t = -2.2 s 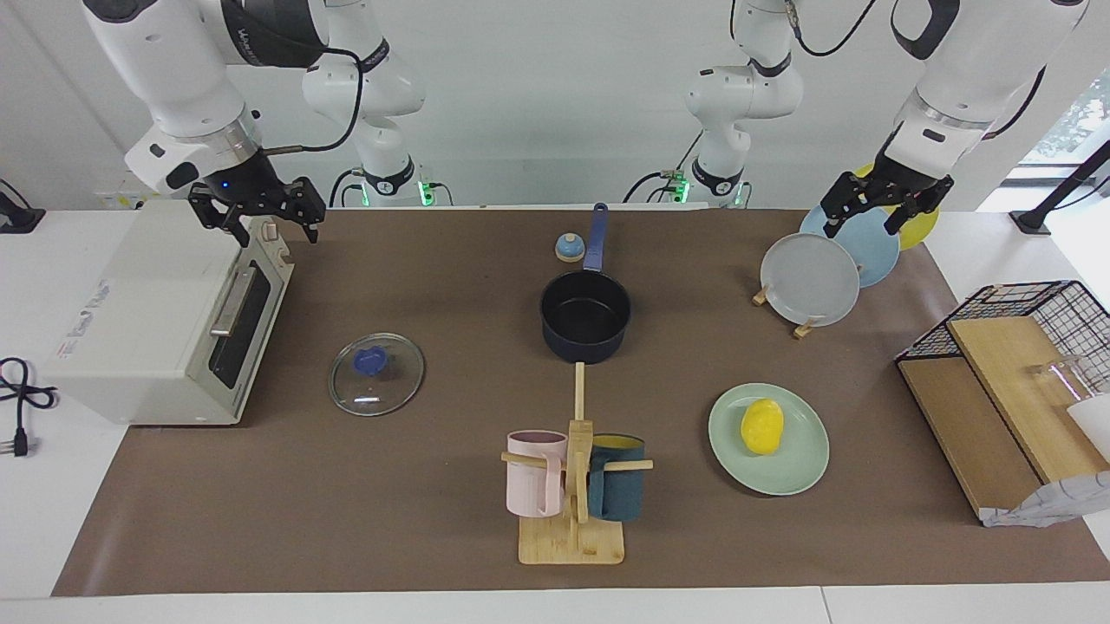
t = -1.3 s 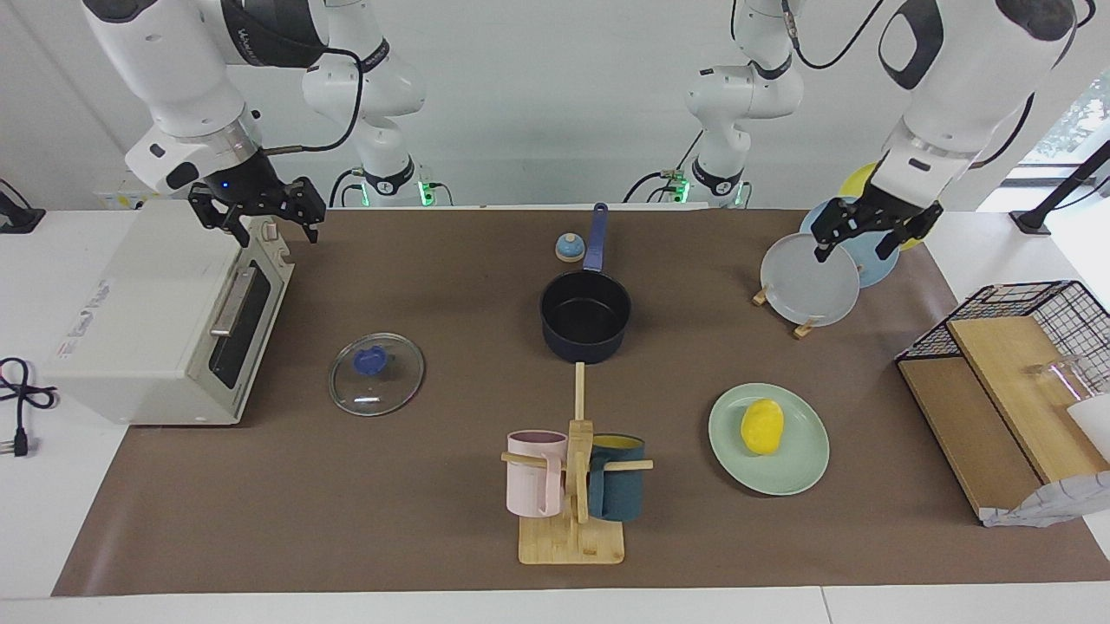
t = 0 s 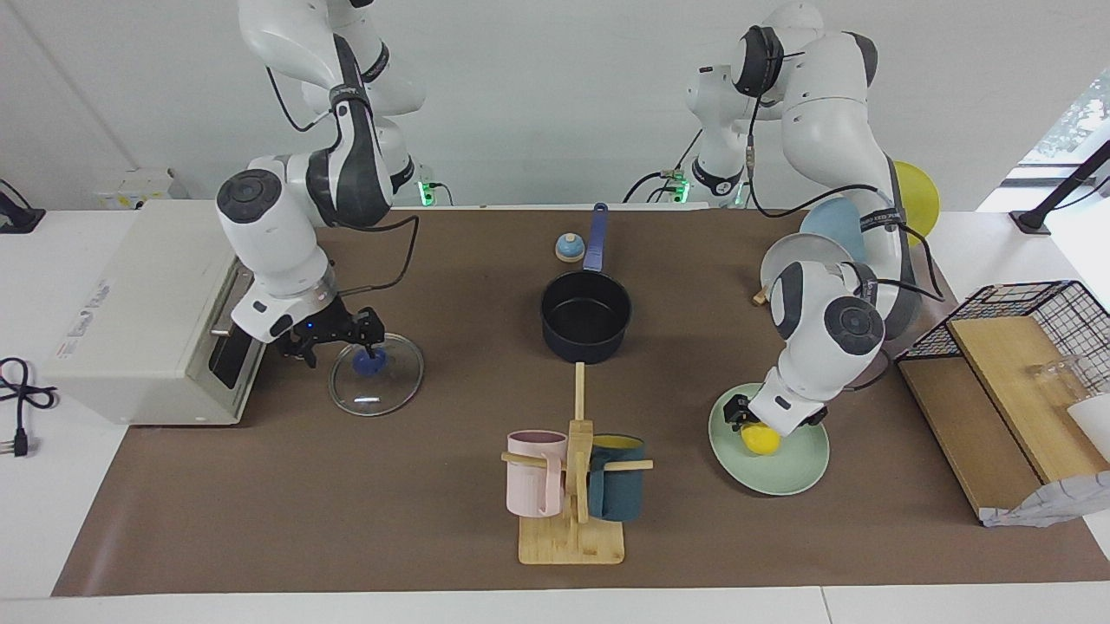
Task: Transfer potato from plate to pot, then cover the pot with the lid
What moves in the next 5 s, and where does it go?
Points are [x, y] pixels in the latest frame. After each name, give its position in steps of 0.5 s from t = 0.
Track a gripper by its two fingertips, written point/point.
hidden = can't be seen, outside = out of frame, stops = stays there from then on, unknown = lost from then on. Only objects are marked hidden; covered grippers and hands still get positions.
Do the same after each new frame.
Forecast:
yellow potato: [761, 428] [757, 419] [669, 308] [595, 305] [585, 311] stops
glass lid with blue knob: [376, 373] [376, 373] [376, 373] [376, 373] [376, 373] [362, 348] [367, 322] [411, 310] [526, 316] [583, 313] [586, 317]
robot's left gripper: [738, 429]/[786, 429] [742, 423]/[776, 418] [640, 307]/[673, 300] [577, 310]/[607, 306] [567, 317]/[595, 313] [563, 319]/[590, 315] [556, 316]/[596, 312] [599, 297]/[646, 291] [740, 260]/[795, 259] [812, 254]/[868, 254] [829, 214]/[889, 213]
robot's right gripper: [314, 363]/[369, 355] [342, 368]/[392, 360] [347, 365]/[395, 358] [353, 366]/[389, 361] [354, 367]/[387, 361] [350, 352]/[386, 344] [311, 287]/[353, 278] [396, 300]/[436, 290] [508, 304]/[544, 299] [569, 301]/[604, 296] [570, 306]/[604, 301]

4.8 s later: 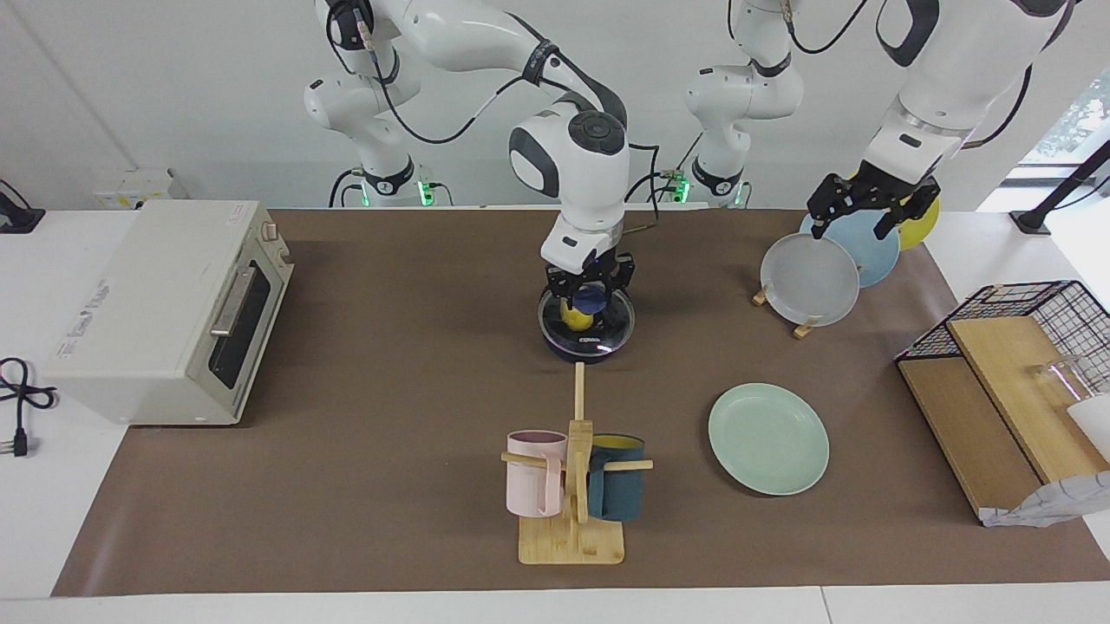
robot's left gripper: [820, 236]/[878, 235] [835, 209]/[895, 207] [833, 221]/[893, 219] [832, 226]/[892, 224] [833, 227]/[893, 225] [834, 227]/[894, 225] [844, 203]/[905, 201] [822, 254]/[880, 253] [826, 250]/[885, 250] [829, 219]/[889, 218] [828, 226]/[886, 226]
robot's right gripper: [571, 307]/[605, 302] [568, 305]/[602, 301] [571, 298]/[604, 295] [566, 293]/[600, 291] [569, 297]/[602, 295] [570, 295]/[604, 294] [571, 294]/[604, 293] [563, 292]/[610, 291] [561, 287]/[611, 286] [485, 280]/[542, 280] [348, 286]/[409, 285]

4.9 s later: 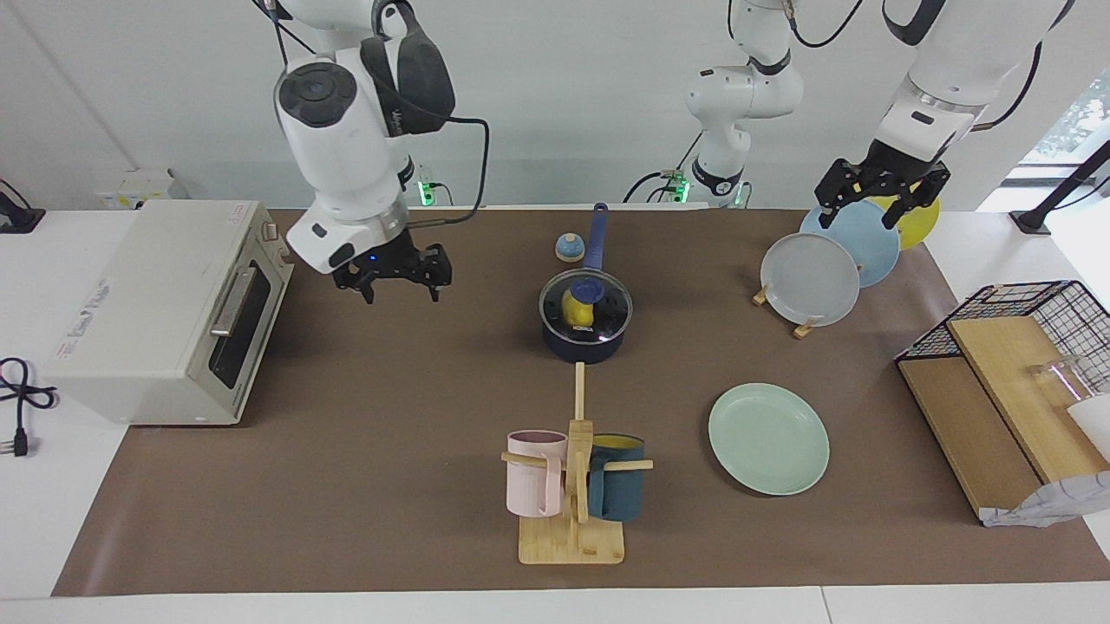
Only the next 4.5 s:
robot's right gripper: [372, 298]/[432, 296] [290, 246]/[354, 249] [269, 240]/[333, 242] [257, 241]/[321, 242] [256, 243]/[321, 243] [248, 245]/[312, 246] [228, 243]/[293, 245] [227, 245]/[293, 244] [238, 245]/[302, 242] [239, 244]/[302, 241]

